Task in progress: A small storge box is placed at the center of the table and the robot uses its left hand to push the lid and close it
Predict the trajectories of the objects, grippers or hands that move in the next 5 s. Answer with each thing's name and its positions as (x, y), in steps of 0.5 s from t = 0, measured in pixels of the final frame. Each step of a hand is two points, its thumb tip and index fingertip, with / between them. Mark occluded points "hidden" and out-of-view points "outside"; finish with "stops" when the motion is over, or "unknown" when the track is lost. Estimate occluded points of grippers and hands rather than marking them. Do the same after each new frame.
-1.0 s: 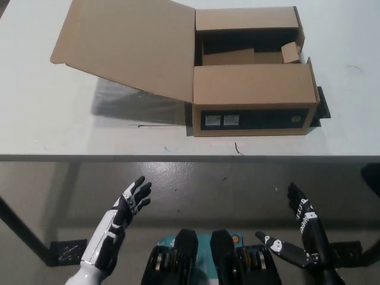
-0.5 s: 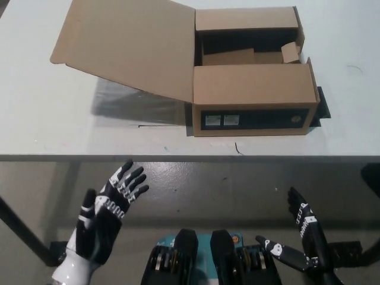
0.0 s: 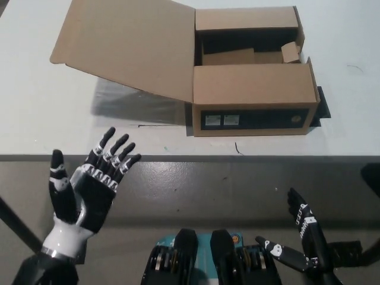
brown cardboard box lid: (129, 43) (129, 43) (129, 43) (129, 43) (131, 40) (155, 30) (233, 32) (255, 47) (261, 51) stops
left robot hand: (57, 151)/(113, 128) (31, 129)/(99, 107) (31, 112)/(98, 95) (46, 100)/(107, 89) (52, 64)/(109, 59) (80, 19)/(128, 25) (170, 13)/(203, 28) (228, 55)/(237, 53) (265, 122)/(273, 94) (215, 201)/(229, 157) (158, 222)/(166, 183)
right robot hand: (256, 239)/(292, 189) (255, 237)/(289, 187) (253, 235)/(288, 184) (253, 232)/(288, 181) (252, 228)/(287, 177) (252, 227)/(287, 175) (252, 228)/(287, 176) (252, 228)/(287, 176) (252, 227)/(287, 175) (252, 225)/(286, 172) (252, 225)/(284, 170)

